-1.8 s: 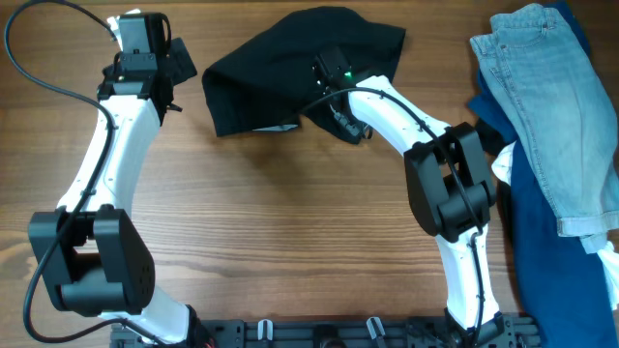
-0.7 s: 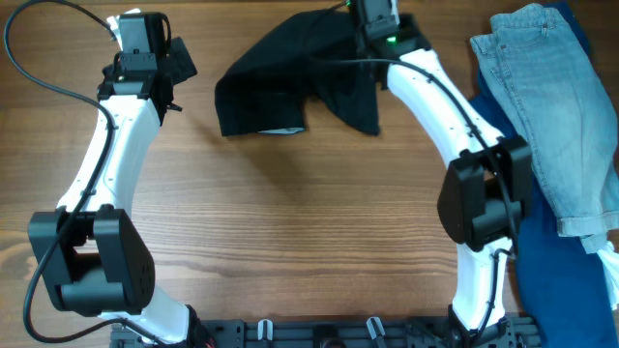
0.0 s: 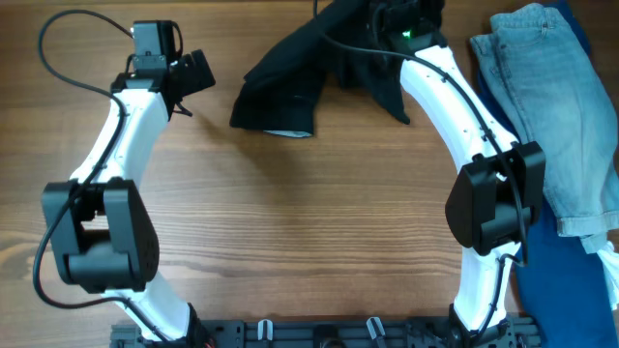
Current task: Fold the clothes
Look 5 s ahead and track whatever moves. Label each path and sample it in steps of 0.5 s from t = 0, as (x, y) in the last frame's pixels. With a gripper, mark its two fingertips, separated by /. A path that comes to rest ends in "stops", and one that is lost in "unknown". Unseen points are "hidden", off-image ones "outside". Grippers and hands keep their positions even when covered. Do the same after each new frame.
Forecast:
black shorts: (337, 56) (346, 58) (353, 60) (353, 63) (353, 66) (355, 68) (361, 68) stops
robot's left gripper: (158, 85)/(201, 71) (169, 85)/(212, 72) (169, 85)/(213, 72) (166, 76)/(210, 63) (166, 76)/(209, 63) (177, 77)/(219, 65) stops
robot's right gripper: outside outside outside (392, 18)/(392, 18) outside outside outside (386, 85)/(432, 81) (376, 113)/(420, 110) (388, 121)/(429, 120) (393, 133)/(427, 132)

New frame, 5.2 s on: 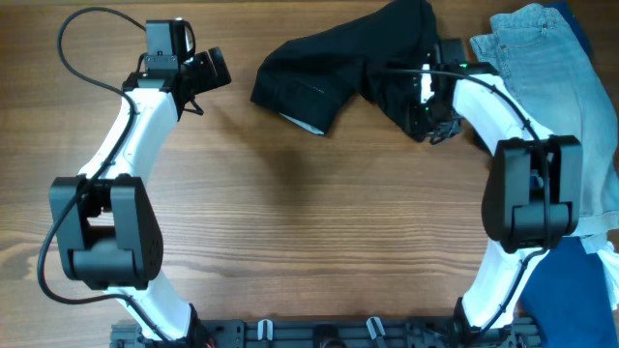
black shorts: (363, 68) (363, 68) (363, 67) (362, 65) (359, 61) (356, 58) (401, 63) (397, 68) (386, 76) stops
robot's left gripper: (178, 79)/(220, 66) (178, 82)/(220, 69) (178, 82)/(220, 69) (178, 82)/(221, 69) (178, 81)/(220, 68) (177, 78)/(220, 65) (177, 75)/(220, 62) (177, 74)/(220, 61) (179, 114)/(221, 102) (250, 105)/(294, 106) (320, 134)/(359, 134)
robot's right gripper: (410, 131)/(430, 132) (411, 131)/(424, 131) (395, 134)/(423, 134) (403, 133)/(403, 133) (409, 85)/(410, 85) (433, 35)/(434, 35) outside outside (413, 24)/(426, 21) (398, 36)/(430, 28) (398, 36)/(433, 28)

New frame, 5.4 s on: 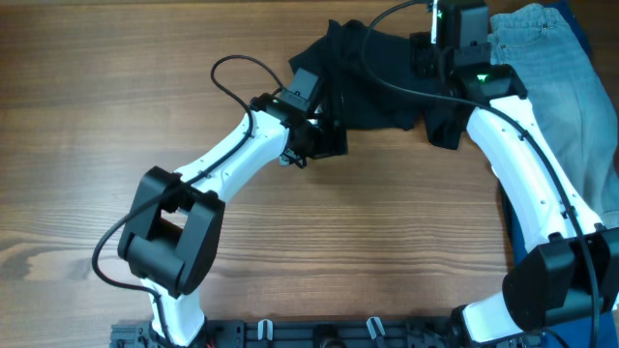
robot's left gripper: (303, 153)/(344, 146) (310, 137)/(337, 130) (301, 135)/(325, 125) (315, 141)/(337, 131) (305, 136)/(324, 125) (324, 116)/(341, 104) (326, 146)/(341, 129) (306, 132)/(317, 116) (326, 124)/(326, 124) (324, 122)/(324, 122) (321, 93)/(321, 93)
robot's right gripper: (422, 42)/(460, 36) (412, 58)/(448, 54) (410, 71)/(447, 68) (437, 65)/(482, 63) (454, 72)/(499, 76) (446, 75)/(490, 79) (446, 76)/(490, 79) (439, 77)/(484, 80) (425, 79)/(459, 79) (427, 78)/(458, 77) (425, 76)/(457, 74)

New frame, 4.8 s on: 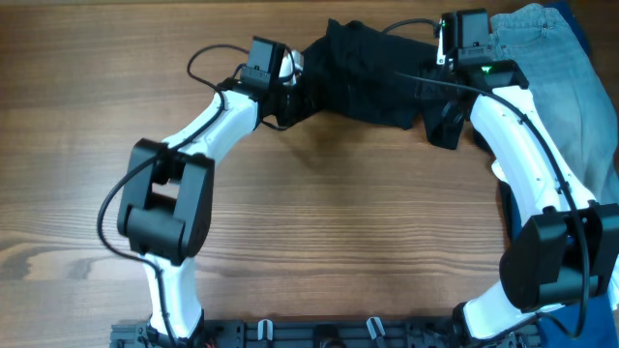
black shorts: (383, 79) (377, 81) (363, 86) (350, 82) (336, 78) (330, 80) (329, 80) (348, 75) (372, 69) (389, 61) (387, 59)
robot's left gripper: (325, 103)/(325, 103) (311, 82)/(311, 82) (292, 54)/(292, 54) (270, 35)/(270, 35) (286, 8)/(286, 8) (282, 35)/(282, 35) (281, 39)/(281, 39) (281, 40)/(281, 40) (281, 40)/(281, 40) (256, 34)/(256, 34) (234, 32)/(234, 32)
robot's right gripper: (425, 76)/(457, 74) (424, 76)/(457, 74) (417, 73)/(452, 71) (401, 74)/(445, 69) (397, 77)/(434, 72) (378, 101)/(412, 95) (377, 98)/(402, 94) (390, 88)/(391, 88) (459, 49)/(460, 49) (524, 44)/(524, 45) (526, 39)/(527, 39)

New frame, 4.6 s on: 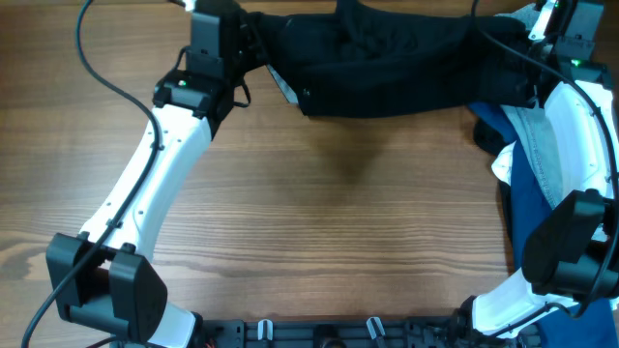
black shorts: (392, 60) (386, 58) (386, 72) (340, 85) (329, 87) stops
robot's left gripper: (245, 33)/(245, 33) (226, 32)/(226, 32) (208, 34)/(208, 34) (200, 34)/(200, 34) (201, 39)/(201, 39) (200, 41)/(200, 41) (200, 45)/(200, 45) (204, 45)/(204, 45) (205, 46)/(205, 46) (205, 49)/(205, 49) (205, 54)/(205, 54)
robot's right gripper: (523, 45)/(523, 45) (527, 40)/(527, 40) (541, 47)/(541, 47) (485, 64)/(531, 75) (314, 140)/(337, 128) (311, 189)/(333, 179) (329, 189)/(354, 182) (328, 172)/(352, 167) (331, 168)/(363, 163) (326, 194)/(352, 183) (306, 166)/(325, 170)

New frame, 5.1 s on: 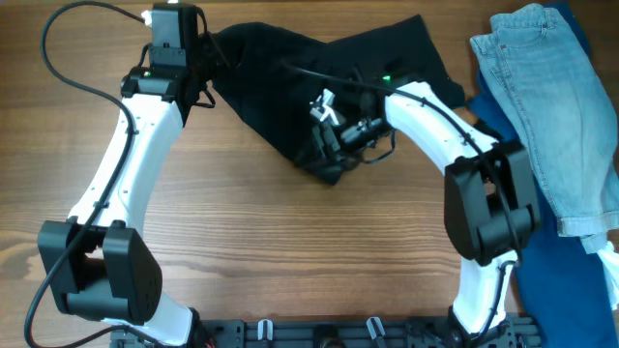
robot's right gripper: (293, 166)/(309, 172) (315, 153)/(330, 170) (338, 181)/(352, 204) (347, 157)/(356, 178) (325, 139)/(334, 164) (340, 151)/(348, 175) (366, 162)/(373, 174) (342, 140)/(350, 159) (331, 155)/(331, 155) (334, 150)/(334, 150) (388, 137)/(388, 137)

